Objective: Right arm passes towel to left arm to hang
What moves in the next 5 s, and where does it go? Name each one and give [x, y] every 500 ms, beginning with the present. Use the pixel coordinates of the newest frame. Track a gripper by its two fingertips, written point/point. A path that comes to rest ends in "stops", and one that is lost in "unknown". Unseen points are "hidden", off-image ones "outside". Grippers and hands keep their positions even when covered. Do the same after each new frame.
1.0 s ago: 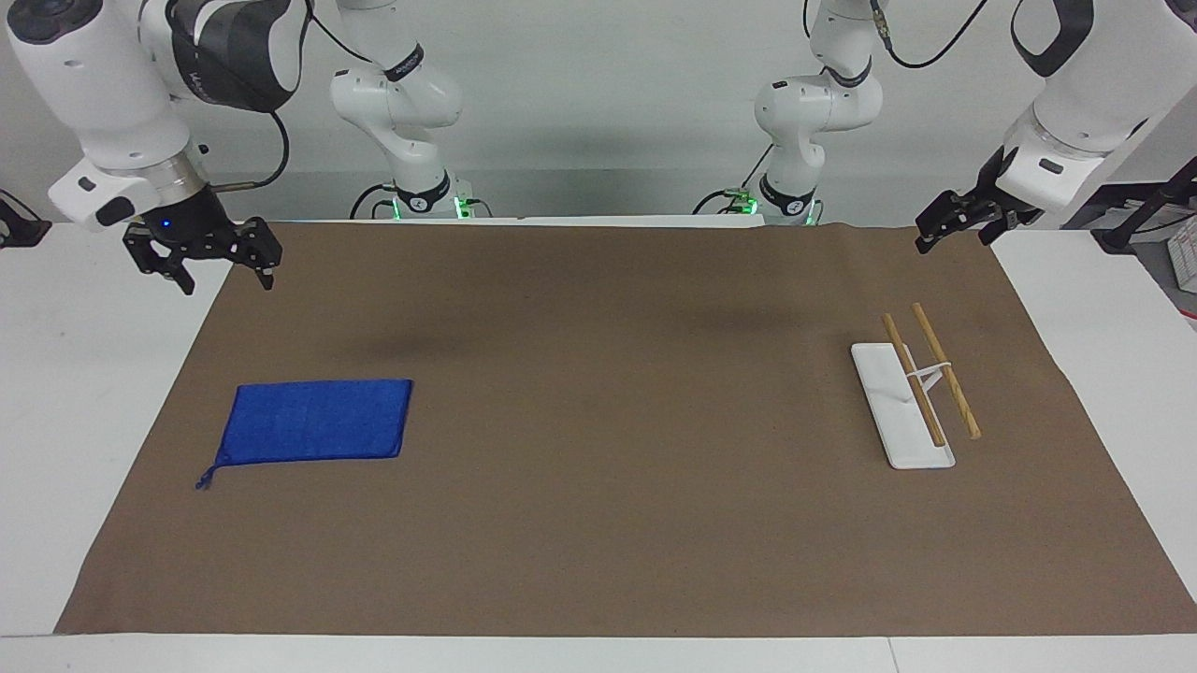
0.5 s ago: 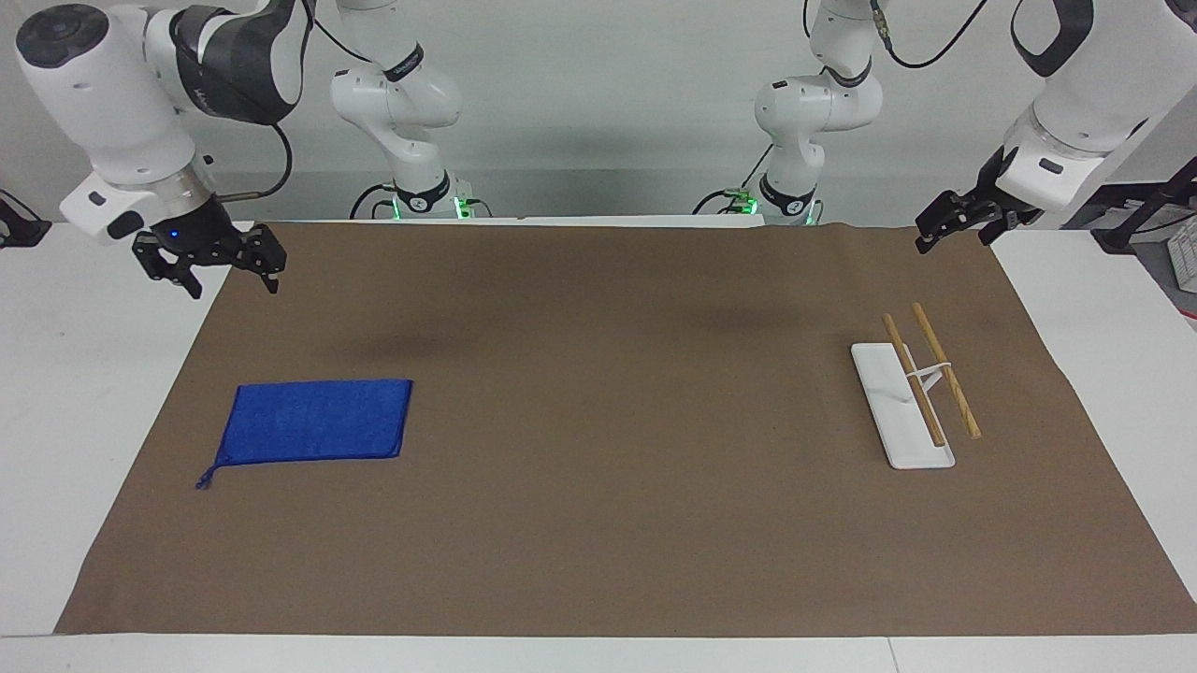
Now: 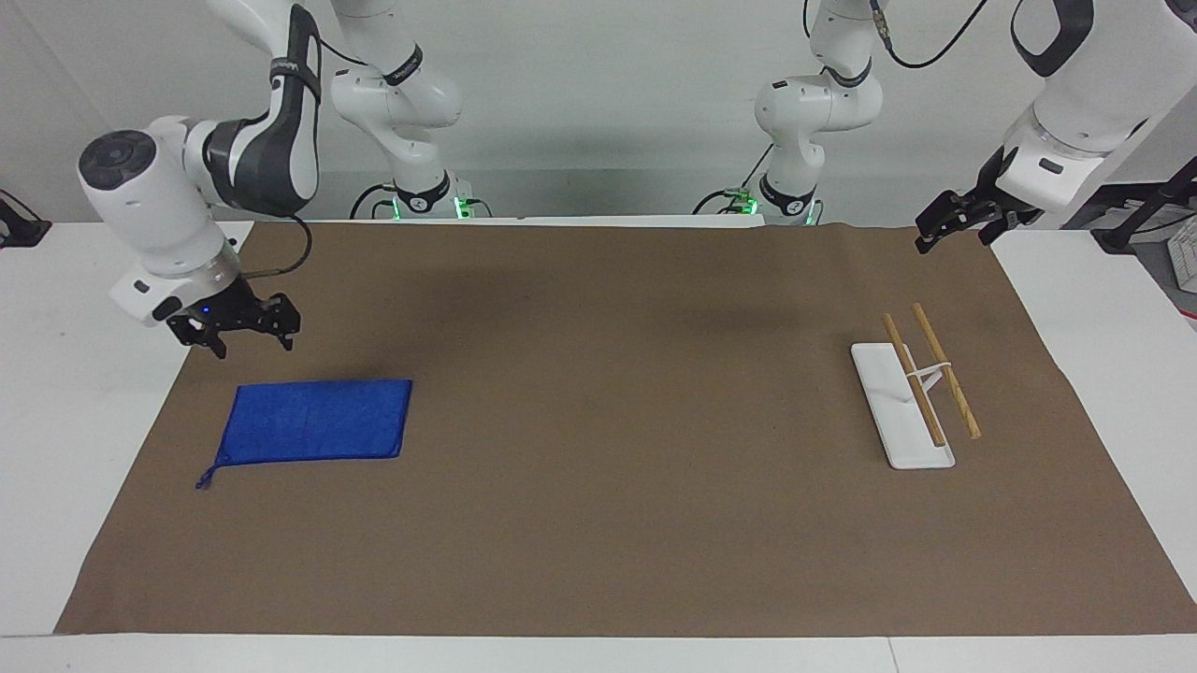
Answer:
blue towel: [316, 421] [316, 421] [316, 421] [321, 420] [333, 417] [407, 370] [586, 313] [691, 296] [742, 282] [752, 275] [756, 279]
robot's left gripper: [925, 247]/[983, 239] [925, 247]/[983, 239] [925, 247]/[983, 239] [925, 247]/[983, 239] [925, 247]/[983, 239] [925, 247]/[983, 239] [925, 247]/[983, 239] [896, 292]/[922, 260] [844, 318]/[825, 272] [799, 312]/[773, 269] [795, 311]/[785, 298]
robot's right gripper: [228, 359]/[289, 351] [251, 417]/[304, 405] [263, 428]/[312, 418] [275, 429]/[307, 421] [303, 416]/[306, 415] [392, 353]/[394, 353] [570, 294]/[572, 295] [687, 275]/[689, 276] [729, 261]/[730, 262] [740, 252]/[741, 253] [740, 252]/[741, 253]

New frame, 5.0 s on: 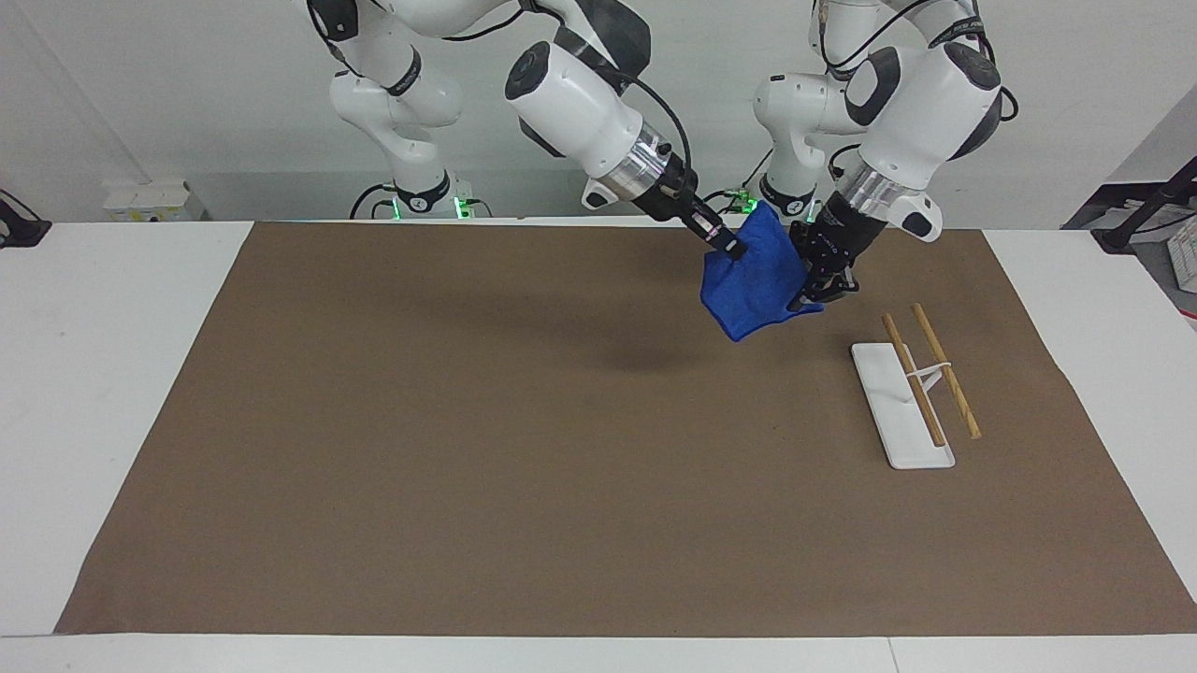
blue towel: [756, 279] [756, 279] [766, 317] [833, 336] [887, 349] [938, 370] [952, 377] [946, 377] [916, 385] stops
robot's left gripper: [795, 312]/[783, 296] [794, 306]/[793, 305] [795, 307]/[794, 306] [872, 323]/[872, 323] [918, 342]/[918, 341] [987, 362]/[987, 361] [1013, 367]/[1013, 366] [1011, 351]/[1011, 349] [1025, 347]/[1036, 324] [975, 282]/[1019, 261] [909, 243]/[969, 235]
robot's right gripper: [740, 252]/[741, 253] [740, 252]/[741, 253] [729, 245]/[748, 258] [634, 306]/[681, 306] [394, 346]/[451, 345] [247, 308]/[310, 306] [260, 292]/[323, 292] [259, 289]/[323, 289] [260, 289]/[323, 289] [259, 289]/[322, 289] [244, 287]/[310, 290]

